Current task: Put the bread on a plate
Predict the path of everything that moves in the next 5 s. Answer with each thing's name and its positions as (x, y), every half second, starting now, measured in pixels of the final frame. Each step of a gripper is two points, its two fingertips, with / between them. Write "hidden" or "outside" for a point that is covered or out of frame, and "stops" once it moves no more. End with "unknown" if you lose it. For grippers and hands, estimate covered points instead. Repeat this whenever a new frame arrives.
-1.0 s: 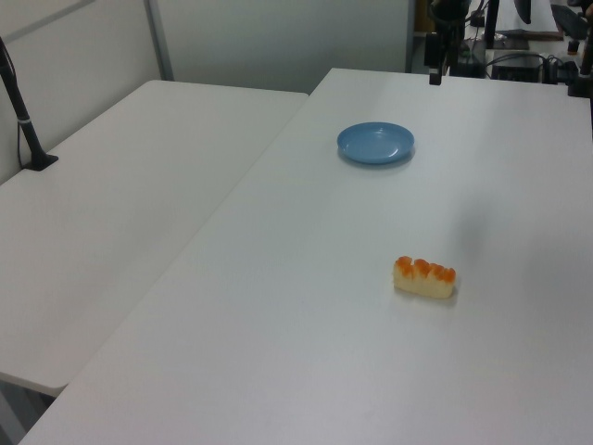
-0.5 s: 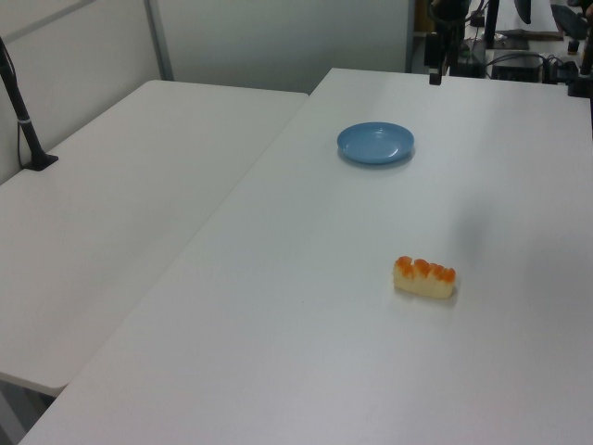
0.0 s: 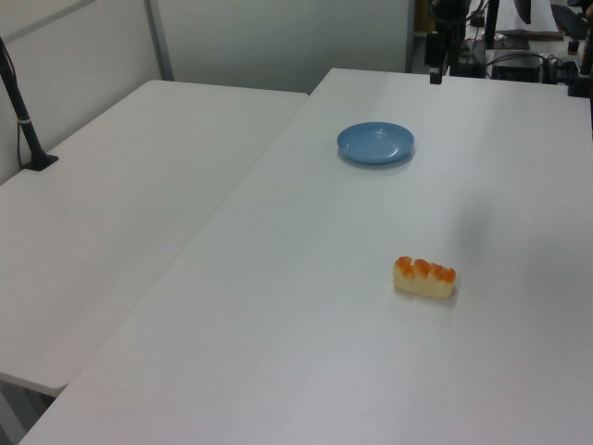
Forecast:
gripper: (451, 68)/(435, 85) (451, 68)/(436, 85) (451, 68)/(436, 85) (451, 68)/(436, 85) (451, 68)/(436, 85) (449, 69)/(435, 87) (453, 84)/(442, 103) (450, 124)/(438, 146) (437, 182)/(424, 210) (429, 229)/(416, 261) (424, 261)/(412, 294)

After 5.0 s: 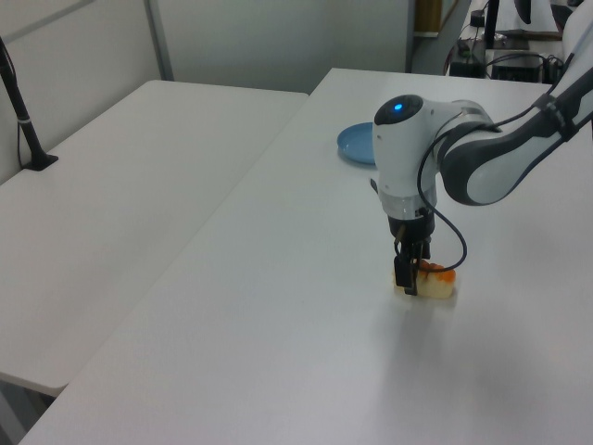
toy bread loaf: (423, 277) (423, 277) (424, 274) (420, 201) (412, 93) (417, 62) (411, 71) (396, 98) (382, 122) (375, 131) (370, 138)
gripper: (424, 261)/(412, 294) (427, 271)/(417, 303) (426, 285)/(424, 293) (428, 235)/(426, 242) (411, 109)/(407, 113) (418, 71)/(413, 74) (410, 80)/(406, 82) (397, 108)/(393, 110) (381, 130)/(376, 133) (382, 129)/(369, 135) (388, 121)/(361, 134)

